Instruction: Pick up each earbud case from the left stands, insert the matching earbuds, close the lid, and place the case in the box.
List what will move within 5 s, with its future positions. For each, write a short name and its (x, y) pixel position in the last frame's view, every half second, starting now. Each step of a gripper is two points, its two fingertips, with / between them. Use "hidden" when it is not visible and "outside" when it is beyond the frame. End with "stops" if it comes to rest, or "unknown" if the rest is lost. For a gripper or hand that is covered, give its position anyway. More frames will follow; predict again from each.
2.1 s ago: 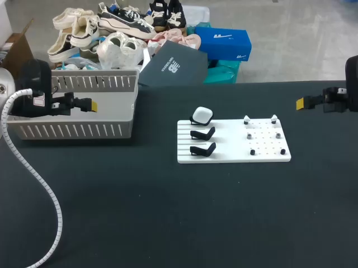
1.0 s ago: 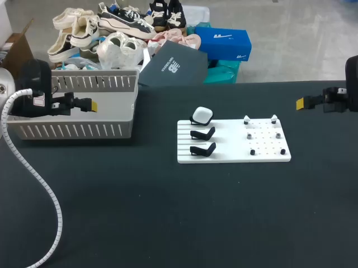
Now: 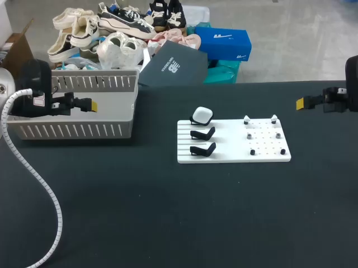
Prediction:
robot's left gripper: (70, 112)/(96, 109) (86, 98)/(108, 106) (102, 87)/(116, 103) (137, 79)/(141, 102) (163, 89)/(164, 110) (178, 103)/(179, 116) (182, 105)/(183, 118) (187, 107)/(188, 119) (191, 110)/(192, 121) (195, 112)/(196, 121) (198, 113)/(199, 121)

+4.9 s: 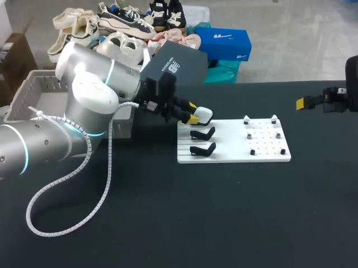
white earbud case: (202, 115) (202, 114) (201, 111) (194, 95) (194, 104) (194, 113) (195, 122) (207, 124) (216, 126) stops
robot's left gripper: (197, 113)/(198, 121) (201, 114)/(201, 121) (199, 112)/(200, 117) (193, 96)/(192, 102) (194, 112)/(193, 119) (192, 117)/(192, 125) (193, 122)/(194, 130) (211, 126)/(212, 133) (216, 126)/(216, 133) stops
robot's right gripper: (299, 106)/(324, 109) (299, 106)/(324, 109) (299, 106)/(324, 109) (299, 106)/(324, 109) (299, 106)/(324, 109) (299, 106)/(324, 109) (299, 106)/(324, 109) (294, 113)/(318, 110) (271, 125)/(294, 116) (245, 135)/(269, 125) (231, 136)/(254, 126)

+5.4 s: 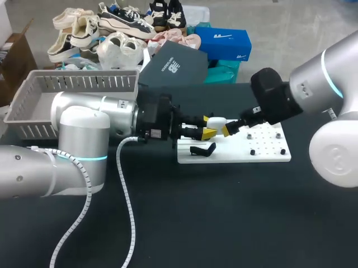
robot's right gripper: (226, 133)/(248, 124) (221, 132)/(243, 124) (219, 130)/(242, 122) (220, 129)/(243, 121) (221, 128)/(244, 120) (222, 118)/(245, 109) (247, 103)/(272, 91) (271, 114)/(296, 100) (271, 120)/(292, 108) (270, 123)/(284, 114) (270, 122)/(282, 116)

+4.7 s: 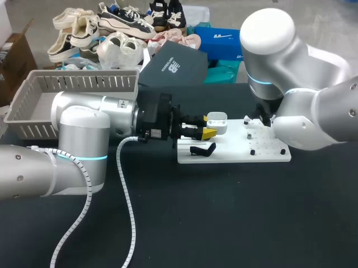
white earbud: (274, 118) hidden hidden hidden hidden hidden hidden hidden hidden (226, 117) (227, 115)
robot's right gripper: (271, 123)/(283, 116) (271, 122)/(281, 116) (274, 121)/(280, 118) (275, 120)/(279, 118) (276, 105)/(281, 103) (258, 109)/(263, 105) (238, 122)/(243, 118) (228, 125)/(232, 121) (230, 122)/(235, 118) (221, 120)/(227, 118) (231, 118)/(237, 116)

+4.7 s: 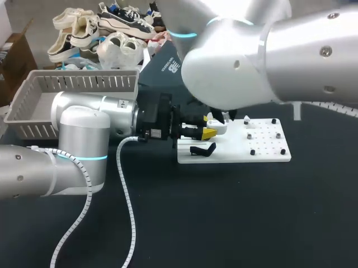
white earbud: (226, 117) (228, 114) (231, 111) (230, 110) (229, 109) (228, 109) (226, 111) (224, 115) (222, 117) stops
robot's right gripper: (226, 121)/(232, 119) (231, 119)/(237, 117) (231, 112)/(237, 112) (233, 111)/(239, 111) (232, 110)/(239, 111) (228, 109)/(234, 110) (228, 113)/(233, 114) (224, 116)/(230, 117) (221, 119)/(227, 119) stops

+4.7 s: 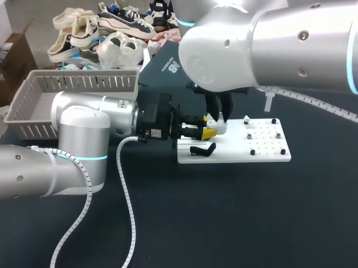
robot's right gripper: (221, 120)/(226, 121) (222, 122)/(227, 122) (221, 122)/(227, 123) (220, 117)/(229, 119) (243, 94)/(261, 97) (254, 97)/(273, 100) (252, 108)/(267, 112) (246, 116)/(262, 121) (243, 118)/(257, 122) (242, 118)/(254, 122) (241, 119)/(251, 122)

